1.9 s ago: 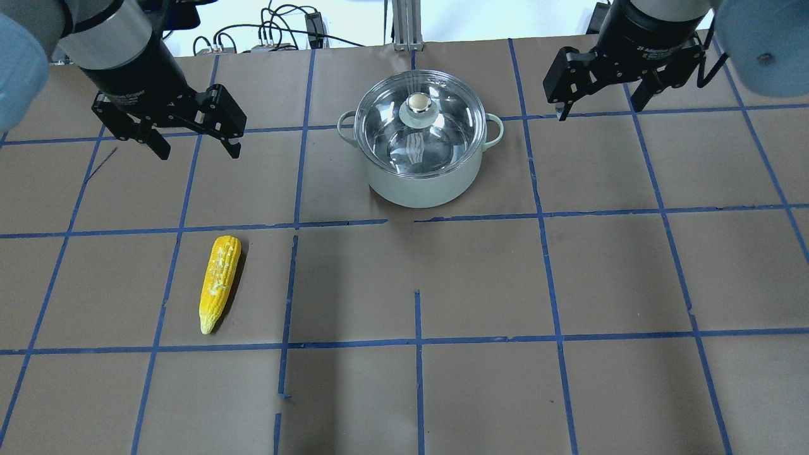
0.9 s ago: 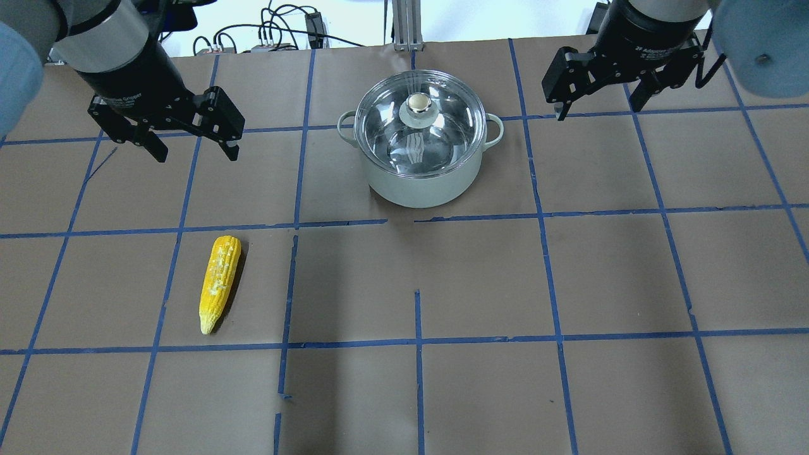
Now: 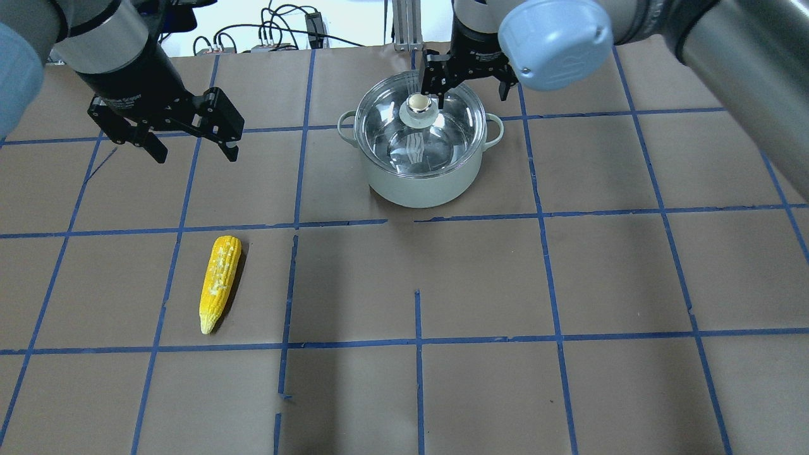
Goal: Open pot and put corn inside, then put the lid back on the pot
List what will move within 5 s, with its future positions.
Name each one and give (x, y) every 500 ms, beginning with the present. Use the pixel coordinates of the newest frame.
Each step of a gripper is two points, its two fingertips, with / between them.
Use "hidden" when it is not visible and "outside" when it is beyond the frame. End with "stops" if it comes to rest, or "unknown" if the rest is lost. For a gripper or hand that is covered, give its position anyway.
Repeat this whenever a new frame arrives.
glass pot lid: (420, 123) (420, 123) (420, 123) (420, 123) (420, 123) (420, 123) (421, 124) (423, 112) (426, 99) (464, 75) (504, 50)
robot's left gripper: (167, 157)/(232, 155) (167, 158)/(232, 156) (167, 158)/(232, 156) (167, 158)/(232, 156) (167, 158)/(232, 156) (167, 158)/(232, 156) (167, 158)/(232, 156) (167, 158)/(232, 156) (166, 158)/(231, 156) (168, 169)/(229, 167) (180, 209)/(228, 212)
robot's right gripper: (442, 105)/(498, 98) (410, 103)/(460, 95) (399, 110)/(447, 100) (397, 113)/(445, 108) (396, 106)/(444, 102) (399, 105)/(442, 101) (403, 107)/(442, 103) (410, 109)/(435, 107) (413, 86)/(439, 83) (454, 38)/(483, 33) (510, 14)/(540, 9)

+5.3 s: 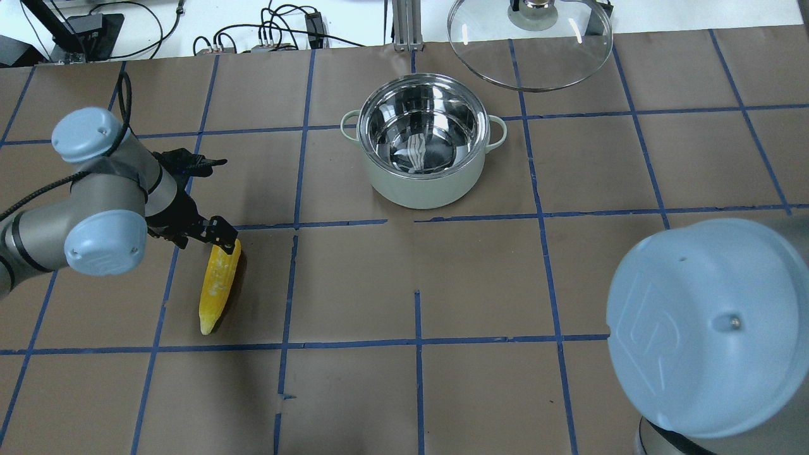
glass pot lid: (531, 34) (529, 34) (527, 34) (524, 35) (524, 35) (523, 35) (522, 36) (520, 37) (520, 38) (505, 43) (440, 75)
yellow corn cob: (220, 283) (218, 284) (215, 276) (220, 242) (281, 186) (342, 129) (371, 122) (393, 127) (410, 137) stops
robot's left gripper: (186, 242)/(229, 246) (199, 260)/(236, 265) (211, 264)/(229, 266) (211, 219)/(222, 220) (260, 135)/(272, 134) (339, 93)/(351, 92) (369, 91)/(380, 90) (392, 104)/(403, 102) (382, 106)/(416, 101) (338, 94)/(385, 86) (239, 110)/(291, 104)
robot's right gripper: (516, 9)/(547, 5) (514, 9)/(545, 5) (512, 9)/(543, 6) (511, 10)/(542, 6) (510, 10)/(541, 7) (509, 10)/(540, 6) (506, 11)/(537, 7) (505, 12)/(535, 9) (505, 12)/(535, 8) (497, 17)/(527, 13) (426, 54)/(453, 51)

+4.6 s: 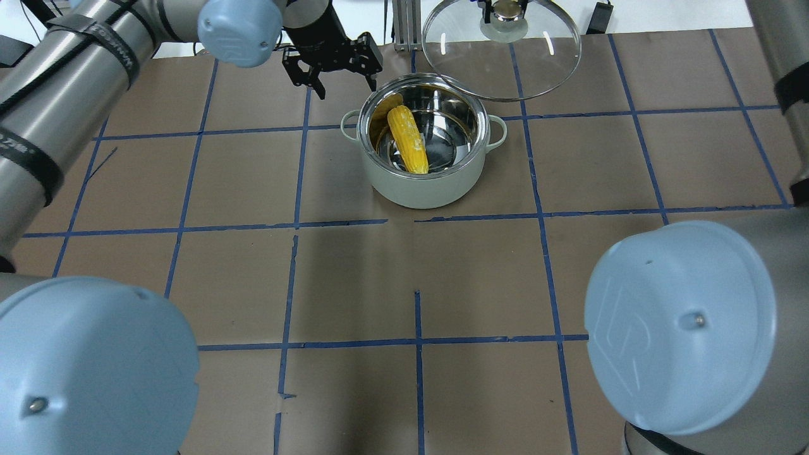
glass pot lid: (502, 44) (433, 82) (427, 105) (423, 118) (422, 118) (422, 118) (423, 119) stops
robot's left gripper: (321, 93)/(368, 86) (218, 116)/(273, 111) (172, 118)/(235, 114) (166, 121)/(232, 117) (157, 134)/(224, 132) stops
robot's right gripper: (487, 21)/(516, 18) (417, 64)/(443, 60) (411, 97)/(436, 94) (411, 102)/(436, 99) (410, 101)/(434, 98) (410, 101)/(435, 98) (410, 101)/(434, 98) (411, 106)/(435, 103) stops

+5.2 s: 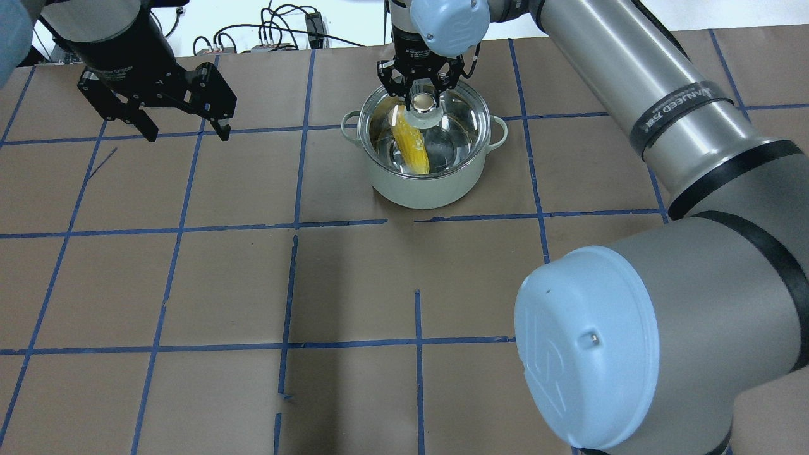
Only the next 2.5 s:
robot's right gripper: (411, 109)/(436, 107) (412, 76)/(459, 73) (447, 45)/(503, 41) (526, 61)/(591, 61) (553, 65)/(621, 64) (558, 137)/(627, 134)

